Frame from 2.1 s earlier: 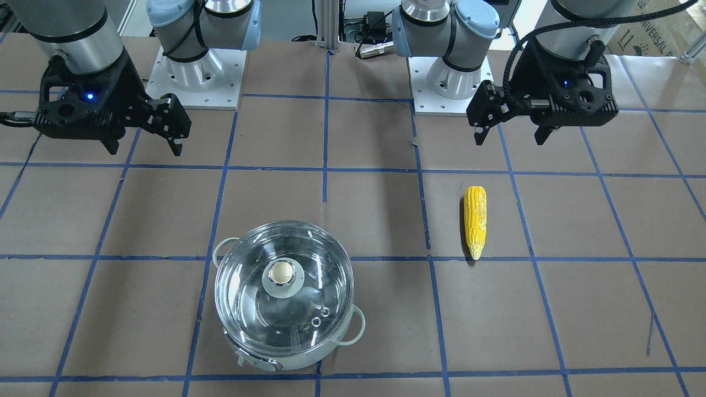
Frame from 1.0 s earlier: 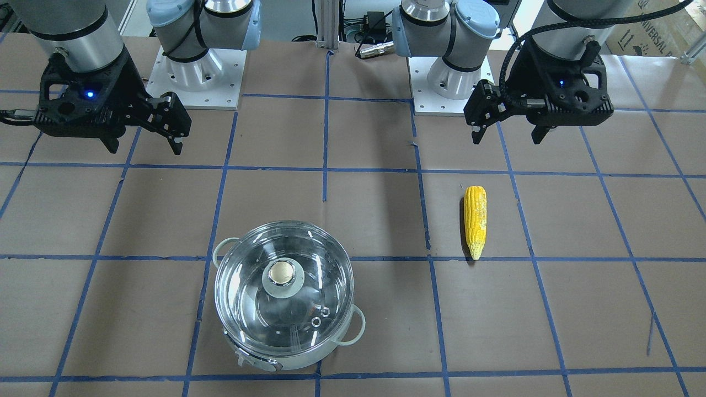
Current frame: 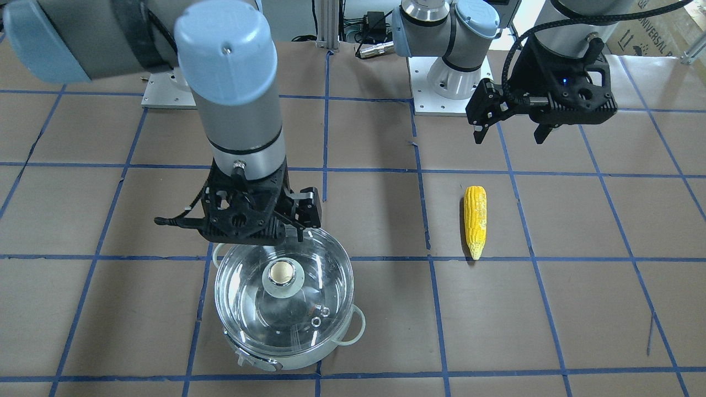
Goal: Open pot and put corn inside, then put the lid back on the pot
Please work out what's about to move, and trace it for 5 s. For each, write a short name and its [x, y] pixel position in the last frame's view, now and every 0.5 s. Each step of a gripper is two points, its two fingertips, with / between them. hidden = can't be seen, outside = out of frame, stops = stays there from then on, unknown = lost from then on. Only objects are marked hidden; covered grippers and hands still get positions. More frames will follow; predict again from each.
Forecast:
glass pot lid: [284, 287] [284, 287] [284, 287] [284, 287] [283, 286] [275, 274] [253, 243] [228, 218] [201, 201] [174, 184] [158, 173]
robot's left gripper: [535, 140]/[479, 140] [534, 140]/[479, 140] [534, 140]/[479, 140] [533, 140]/[478, 140] [532, 140]/[477, 140] [533, 140]/[478, 140] [532, 142]/[477, 141] [516, 173]/[470, 170] [506, 192]/[468, 189] [493, 207]/[458, 204] [486, 215]/[463, 211]
robot's right gripper: [295, 234]/[237, 231] [304, 264]/[252, 261] [303, 271]/[251, 268] [304, 278]/[255, 275] [300, 280]/[261, 277] [293, 275]/[265, 273] [283, 245]/[252, 242] [212, 199]/[178, 195] [170, 171]/[136, 167] [166, 165]/[132, 160] [165, 165]/[132, 160]

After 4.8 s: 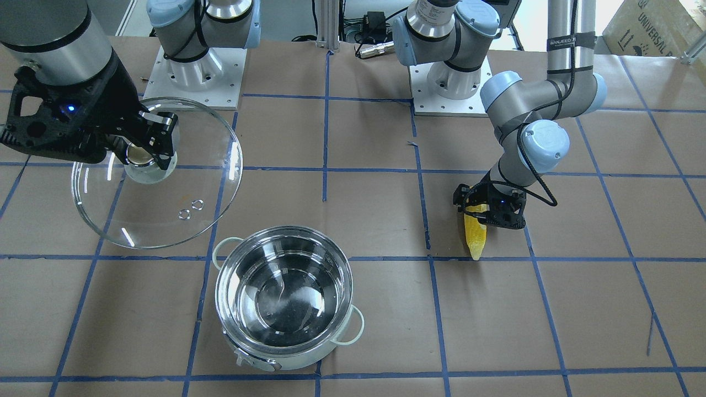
glass pot lid: [158, 173] [158, 173] [155, 173] [149, 174] [124, 177] [112, 178] [112, 177] [115, 177] [152, 197] [213, 233] [255, 260]
yellow corn cob: [474, 222] [479, 227] [470, 237] [438, 255] [362, 285] [326, 292] [313, 293] [305, 293] stops
robot's left gripper: [491, 213]/[459, 208] [485, 217]/[469, 214] [485, 223]/[467, 220] [439, 240]/[426, 241] [360, 269]/[347, 272] [320, 275]/[308, 278] [317, 272]/[291, 278] [341, 266]/[292, 276] [433, 243]/[382, 248] [521, 169]/[468, 169] [528, 136]/[473, 133]
robot's right gripper: [165, 165]/[132, 160] [165, 165]/[132, 160] [165, 165]/[132, 160] [157, 166]/[123, 161] [131, 169]/[98, 163] [114, 170]/[81, 164] [113, 170]/[79, 164] [114, 169]/[80, 163] [173, 186]/[139, 183] [251, 233]/[219, 235] [281, 259]/[251, 261]

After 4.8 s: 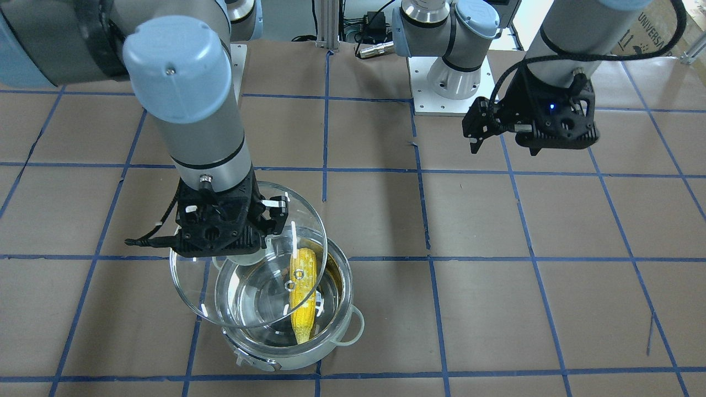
glass pot lid: [249, 255] [263, 268] [276, 281] [279, 284] stops
robot's right gripper: [272, 250]/[241, 253] [286, 267]/[256, 270] [292, 276]/[263, 280] [294, 279]/[265, 282] stops

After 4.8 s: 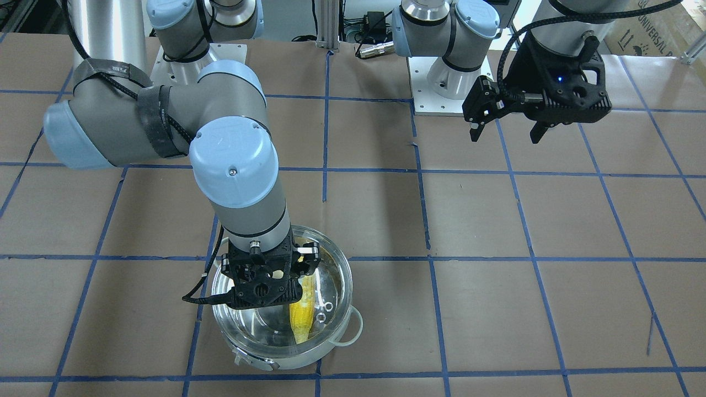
robot's right gripper: [293, 281]/[266, 284] [293, 280]/[266, 284] [292, 280]/[263, 283] [295, 280]/[260, 284] [294, 280]/[261, 284] [292, 277]/[264, 280] [292, 273]/[264, 276] [294, 274]/[265, 278] [296, 280]/[262, 284] [265, 261]/[204, 265] [199, 194]/[134, 194]

